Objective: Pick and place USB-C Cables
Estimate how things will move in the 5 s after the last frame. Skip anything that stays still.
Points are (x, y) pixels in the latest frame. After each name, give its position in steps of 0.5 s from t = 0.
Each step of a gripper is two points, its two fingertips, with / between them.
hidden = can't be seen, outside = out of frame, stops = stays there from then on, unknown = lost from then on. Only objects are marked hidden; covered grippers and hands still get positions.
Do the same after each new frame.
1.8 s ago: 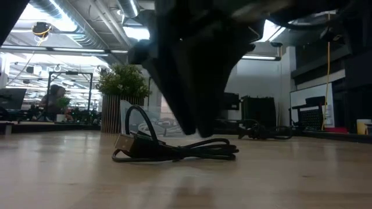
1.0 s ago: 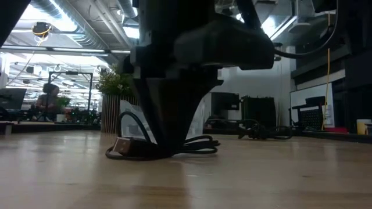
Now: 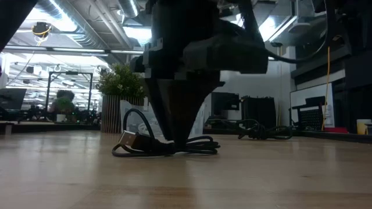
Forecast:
small black bundled USB cable: (164, 140) (178, 105) (192, 70) (173, 77) (166, 116) (167, 121) stops
robot's left gripper: (173, 140)/(181, 145) (163, 163)/(168, 167) (208, 83)/(208, 83) (180, 83)/(181, 83) (173, 91)/(174, 91) (170, 81)/(170, 81) (156, 19)/(155, 16) (123, 33)/(122, 33) (147, 74)/(148, 73) (152, 80)/(153, 76) (168, 97)/(170, 94)
robot's right gripper: outside/(364, 55) outside/(364, 55) outside/(364, 55) outside/(364, 55) outside/(367, 55) (304, 48)/(302, 54) (246, 43)/(250, 45) (231, 53)/(234, 55) (238, 76)/(240, 77) (240, 101)/(241, 102) (269, 120)/(269, 121)

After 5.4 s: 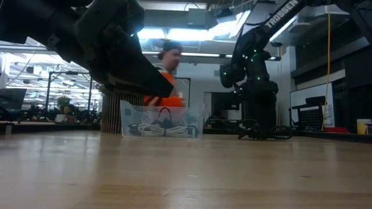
thick black bundled cable: (265, 131) (264, 131) (261, 131) (239, 103) (195, 59) (178, 75) (170, 95) (166, 112) stops
robot's left gripper: (171, 92)/(173, 89) (172, 93)/(174, 89) (172, 93)/(174, 89) (165, 94)/(165, 90) (144, 113)/(141, 110) (143, 112)/(140, 109) (144, 112)/(141, 109) (143, 113)/(140, 110) (141, 115)/(138, 111) (134, 17)/(126, 7) (104, 33)/(97, 26)
robot's right gripper: (269, 129)/(268, 130) (274, 135)/(274, 137) (272, 141)/(273, 142) (264, 121)/(264, 121) (195, 66)/(195, 66) (183, 88)/(183, 88) (181, 99)/(182, 101) (220, 56)/(223, 61) (228, 2)/(229, 14) outside outside

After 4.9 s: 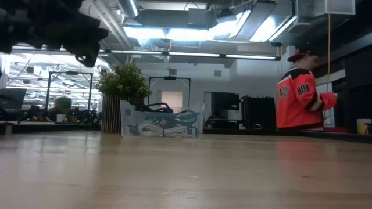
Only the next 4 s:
robot's left gripper: (108, 31)/(102, 23) (101, 63)/(96, 58) (91, 53)/(86, 48) (87, 48)/(82, 43) stops
robot's right gripper: outside outside outside (351, 1)/(332, 15) (355, 29)/(335, 40) outside/(350, 37) outside/(352, 27) (370, 5)/(345, 19) (369, 14)/(344, 27)

